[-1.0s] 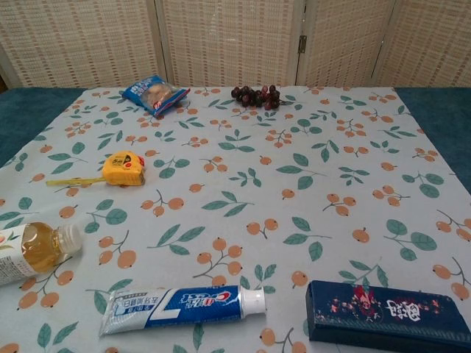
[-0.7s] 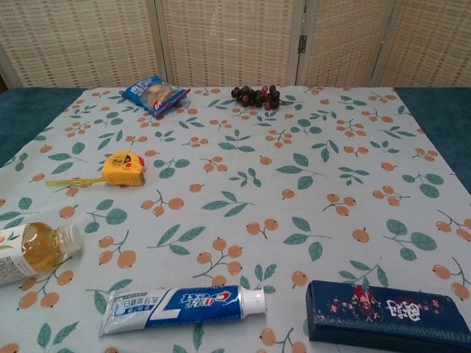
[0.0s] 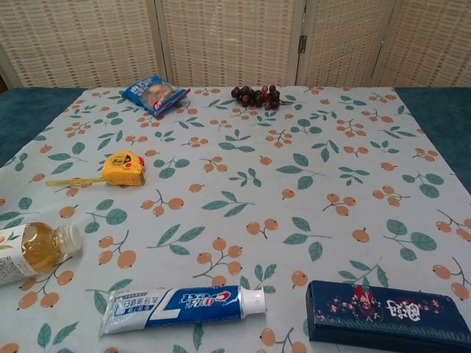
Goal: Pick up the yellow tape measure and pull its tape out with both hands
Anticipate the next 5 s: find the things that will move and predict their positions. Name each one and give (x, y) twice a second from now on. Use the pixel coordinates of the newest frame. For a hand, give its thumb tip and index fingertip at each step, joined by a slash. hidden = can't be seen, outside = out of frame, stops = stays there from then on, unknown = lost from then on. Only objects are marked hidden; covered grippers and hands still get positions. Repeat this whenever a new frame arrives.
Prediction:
yellow tape measure: (122, 170) (122, 170) (122, 170) (123, 170) (125, 169) (126, 169) (135, 161) (164, 135) (209, 98) (240, 88) (249, 85)
left hand: outside (58, 174)/(92, 106) (91, 184)/(121, 123) (111, 183)/(135, 127) (114, 182)/(135, 134) (118, 182)/(138, 150) (131, 176)/(146, 145) (162, 152)/(171, 118) (209, 116)/(211, 78) (242, 106)/(239, 68) (253, 102)/(248, 64)
right hand: outside outside outside outside outside outside outside outside (307, 90)/(288, 7) (288, 89)/(272, 8) (274, 91)/(259, 11)

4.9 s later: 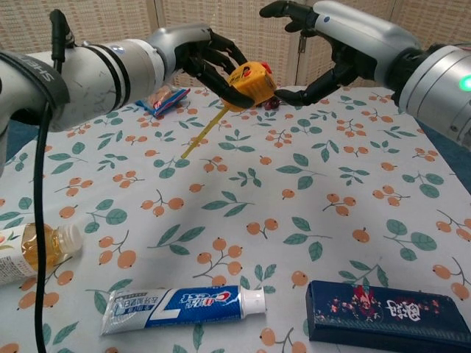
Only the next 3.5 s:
yellow tape measure: (249, 86) (251, 83) (249, 82) (247, 85) (244, 81) (242, 79) (235, 81) (227, 87)
left hand: (252, 103)/(247, 65) (255, 100)/(251, 62) (254, 99)/(248, 61) (249, 102)/(243, 64) (246, 98)/(239, 61) (244, 96)/(237, 59) (235, 100)/(229, 64) (222, 108)/(217, 72)
right hand: (276, 93)/(261, 13) (268, 86)/(255, 5) (266, 85)/(256, 4) (272, 69)/(271, 0) (279, 58)/(274, 42) (278, 59)/(276, 48) (285, 56)/(286, 49) (297, 50)/(298, 44)

